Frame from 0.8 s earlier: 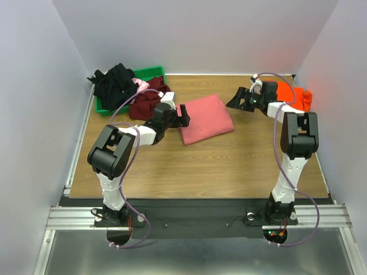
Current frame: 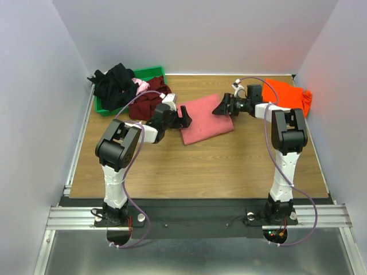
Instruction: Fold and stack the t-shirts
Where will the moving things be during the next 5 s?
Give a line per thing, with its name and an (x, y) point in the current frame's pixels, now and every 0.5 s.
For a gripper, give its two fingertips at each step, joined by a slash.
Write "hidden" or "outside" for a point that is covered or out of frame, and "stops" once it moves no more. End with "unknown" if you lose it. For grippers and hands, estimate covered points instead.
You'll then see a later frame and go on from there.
folded pink t-shirt: (205, 119) (199, 120) (194, 121) (208, 114) (228, 102) (253, 82) (270, 80) (278, 84) (280, 92) stops
robot's left gripper: (178, 120)/(192, 120) (180, 119)/(193, 119) (181, 120)/(194, 120) (172, 119)/(186, 119) (167, 121)/(181, 120) (163, 122)/(177, 121) (161, 123)/(176, 122) (161, 124)/(176, 123) (161, 124)/(176, 123) (158, 124)/(173, 123) (142, 118)/(159, 115)
robot's right gripper: (212, 113)/(220, 114) (199, 118)/(206, 117) (196, 119)/(197, 119) (205, 115)/(207, 115) (235, 98)/(237, 98) (255, 71)/(257, 71) (278, 68)/(281, 69) (283, 73)/(285, 74) (287, 77)/(302, 80) (287, 77)/(307, 81) (234, 107)/(251, 109)

